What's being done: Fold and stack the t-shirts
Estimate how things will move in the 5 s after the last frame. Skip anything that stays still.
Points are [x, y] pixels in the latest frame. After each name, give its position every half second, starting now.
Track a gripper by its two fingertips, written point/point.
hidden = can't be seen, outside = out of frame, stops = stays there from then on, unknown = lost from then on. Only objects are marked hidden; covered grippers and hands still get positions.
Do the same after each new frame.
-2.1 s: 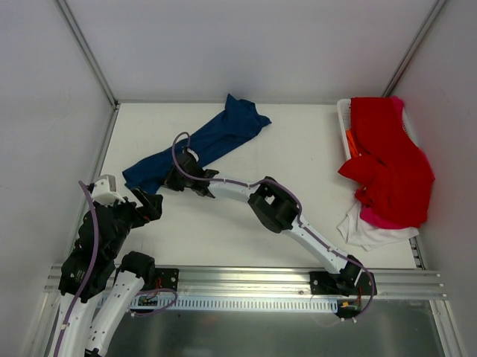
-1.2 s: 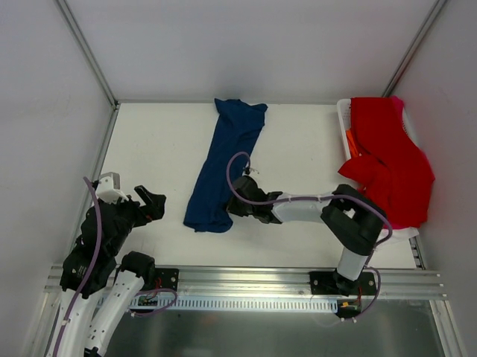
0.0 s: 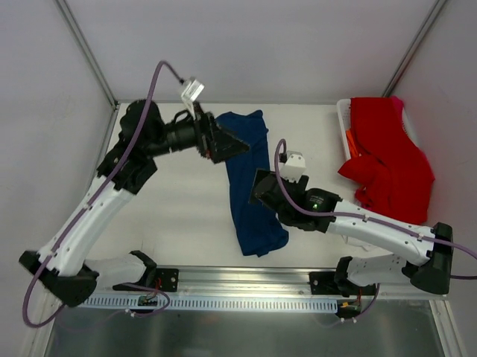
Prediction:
robot's left gripper: [237, 134]/[251, 145] [278, 199]/[284, 217] [235, 235]/[255, 256] [212, 248]/[238, 257] [209, 243]/[235, 246] [242, 248]/[264, 265] [238, 238]/[255, 250] [241, 242]/[257, 248] [237, 241]/[257, 246] [243, 241]/[258, 244] [247, 247]/[248, 248]
robot's right gripper: [255, 189]/[283, 192] [272, 218]/[291, 204] [276, 221]/[296, 213] [286, 230]/[308, 230] [268, 233]/[291, 232] [266, 229]/[288, 229] [268, 230]/[290, 230] [269, 229]/[291, 230] [275, 230]/[285, 230] [277, 229]/[277, 229] [273, 238]/[273, 238]

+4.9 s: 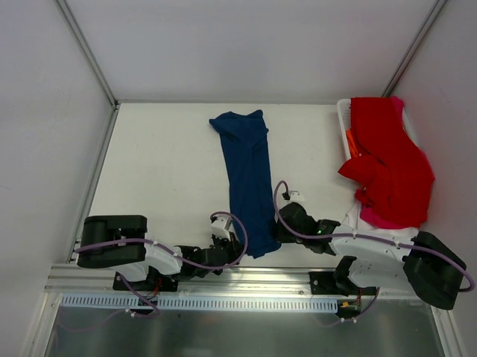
dark blue t-shirt: [249, 180] [250, 195] [247, 192] [247, 181] [246, 176] [248, 173] stops
robot's left gripper: [247, 246]/[248, 246] [250, 267]/[250, 267] [233, 257]/[233, 257] [227, 229]/[228, 230] [232, 207]/[232, 207] [235, 194]/[235, 194] [239, 193]/[240, 193] [226, 178]/[251, 181] [198, 173]/[225, 178] [179, 204]/[205, 208] [178, 210]/[203, 213]
robot's right gripper: [273, 233]/[273, 233] [273, 257]/[273, 257] [272, 244]/[272, 244] [274, 223]/[274, 223] [272, 201]/[272, 201] [269, 191]/[269, 191] [271, 189]/[271, 189] [266, 173]/[291, 176] [256, 181]/[257, 181] [250, 200]/[250, 200] [254, 204]/[254, 204]

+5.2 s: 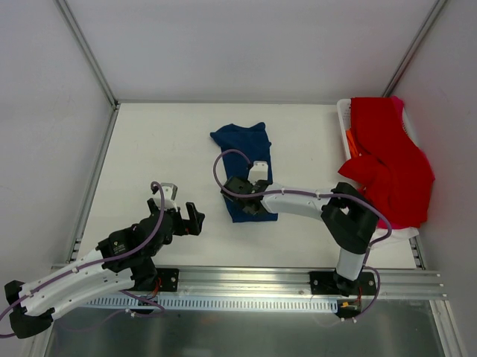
robot's left gripper: [177, 210]/[203, 214] [177, 210]/[202, 213] [177, 210]/[202, 213] [178, 211]/[204, 214] [213, 214]/[232, 221] [231, 206]/[245, 208] [222, 203]/[238, 205] [214, 217]/[232, 216] [229, 212]/[246, 209] [231, 213]/[232, 212] [233, 226]/[234, 226]
robot's right gripper: [257, 202]/[257, 202] [260, 195]/[260, 195] [255, 168]/[255, 168] [266, 158]/[290, 160] [277, 200]/[298, 205] [261, 203]/[280, 207] [254, 196]/[266, 199] [259, 200]/[259, 200] [259, 200]/[259, 200] [257, 200]/[257, 200] [257, 225]/[257, 225]

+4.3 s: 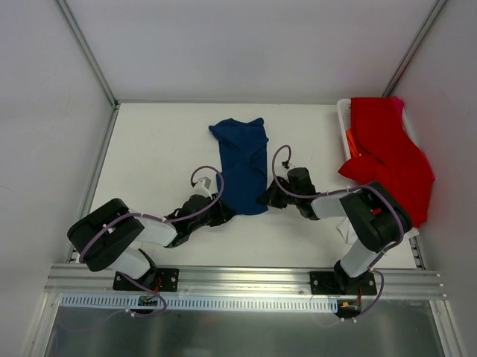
dark blue t-shirt: [243, 166] [248, 176] [254, 187] [258, 190] [260, 178] [256, 174] [257, 171] [261, 167] [264, 164] [263, 164] [259, 158]
robot's left gripper: [230, 212]/[235, 211] [232, 217]/[233, 217] [232, 233]/[233, 233] [236, 220]/[237, 220] [243, 193]/[244, 193] [242, 167]/[243, 167] [241, 160]/[242, 160] [247, 156]/[248, 156] [242, 164]/[243, 164] [243, 147]/[244, 147] [233, 120]/[250, 111]
robot's right gripper: [257, 200]/[258, 200] [257, 210]/[257, 211] [264, 235]/[265, 235] [270, 223]/[271, 224] [274, 201]/[275, 201] [268, 183]/[269, 183] [272, 172]/[272, 172] [279, 158]/[280, 158] [274, 127]/[292, 139] [303, 161]/[326, 174] [337, 199]/[360, 213]

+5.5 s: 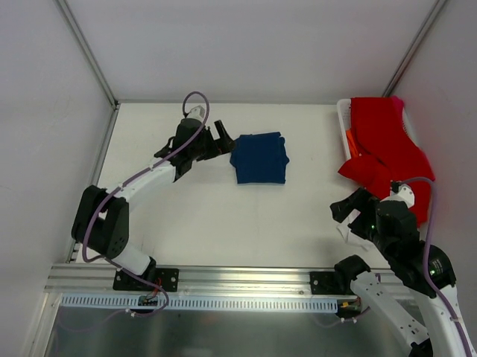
dark blue t-shirt: [259, 158] [259, 158] [259, 158] [259, 158] [259, 156] [250, 151] [217, 132] [177, 125] [147, 122] [135, 123] [132, 125]
robot's left gripper: [215, 151]/[236, 144] [211, 173]/[232, 167] [223, 166]/[243, 159] [235, 160]/[252, 153] [245, 160]/[246, 160] [234, 144]/[235, 144] [199, 127]/[200, 127] [161, 121]/[163, 121] [129, 116]/[130, 116] [100, 124]/[123, 118] [103, 125]/[125, 115]
robot's right gripper: [333, 205]/[357, 219] [331, 206]/[355, 219] [333, 209]/[358, 222] [334, 209]/[360, 222] [335, 209]/[361, 221] [336, 211]/[361, 224] [337, 214]/[362, 226] [337, 216]/[362, 228] [335, 218]/[360, 228] [330, 217]/[355, 227] [326, 216]/[350, 225]

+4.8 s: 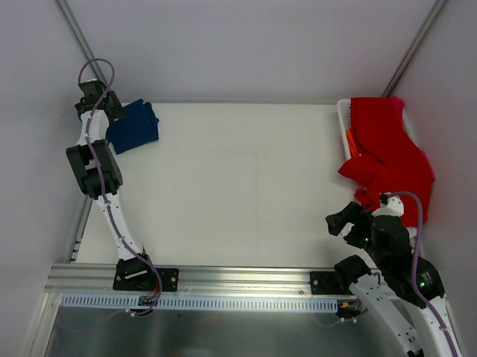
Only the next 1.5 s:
robot's left gripper: [98, 125]/[120, 116] [150, 114]/[174, 109] [188, 113]/[212, 114] [169, 150]/[192, 157]
robot's right gripper: [329, 217]/[353, 226] [321, 210]/[345, 217] [311, 194]/[330, 193] [279, 209]/[279, 189]

